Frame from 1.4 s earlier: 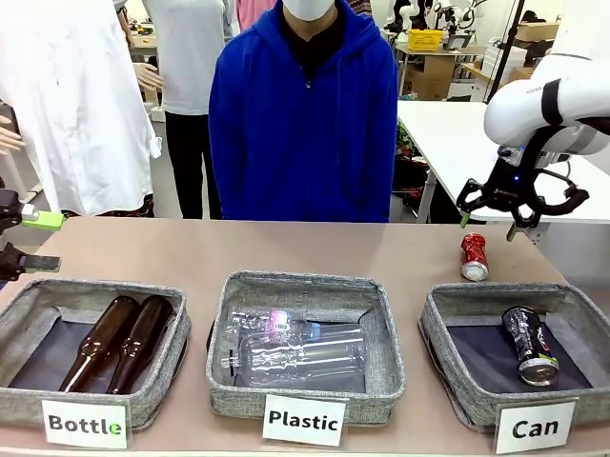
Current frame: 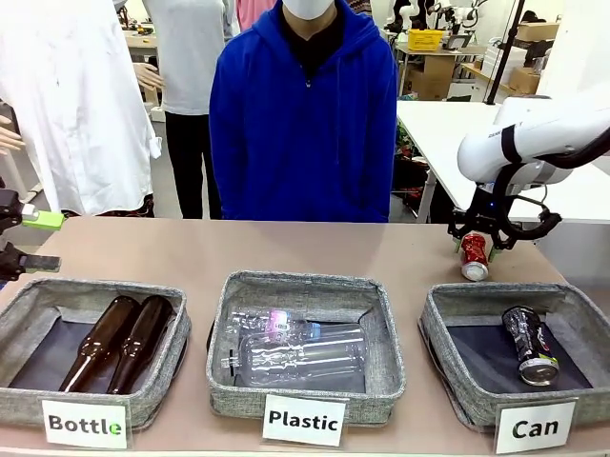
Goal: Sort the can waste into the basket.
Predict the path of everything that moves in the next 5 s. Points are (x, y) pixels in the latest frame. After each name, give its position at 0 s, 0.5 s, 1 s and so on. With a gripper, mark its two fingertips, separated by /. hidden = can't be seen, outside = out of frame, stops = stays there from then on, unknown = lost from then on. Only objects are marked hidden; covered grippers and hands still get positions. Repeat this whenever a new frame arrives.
crushed red can: (474, 257) (472, 255) (473, 248) (500, 234) (547, 245) (592, 279) (604, 288) (591, 324) (574, 369) (566, 378) (562, 378)
robot's right gripper: (474, 258)/(470, 257) (471, 264)/(467, 263) (473, 265)/(464, 262) (492, 230)/(485, 229) (540, 257)/(531, 258) (602, 301)/(607, 308) (595, 299)/(608, 307) (572, 288)/outside (571, 286)/outside (573, 287)/outside (567, 240)/(598, 199)

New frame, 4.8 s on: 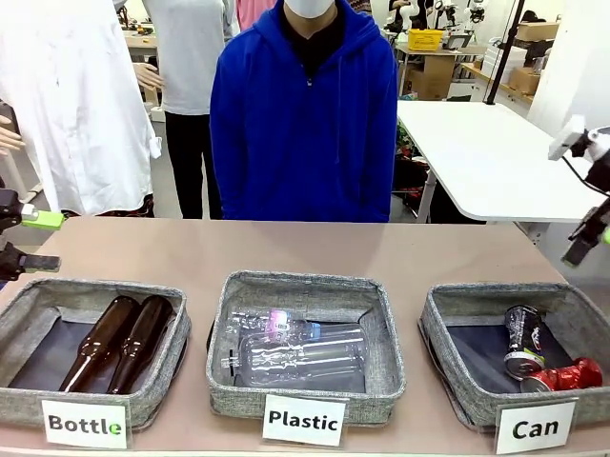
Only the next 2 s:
robot's right gripper: (570, 266)/(608, 249) (548, 195)/(569, 132) (523, 168)/(542, 103) (529, 174)/(546, 108) (529, 174)/(547, 109)

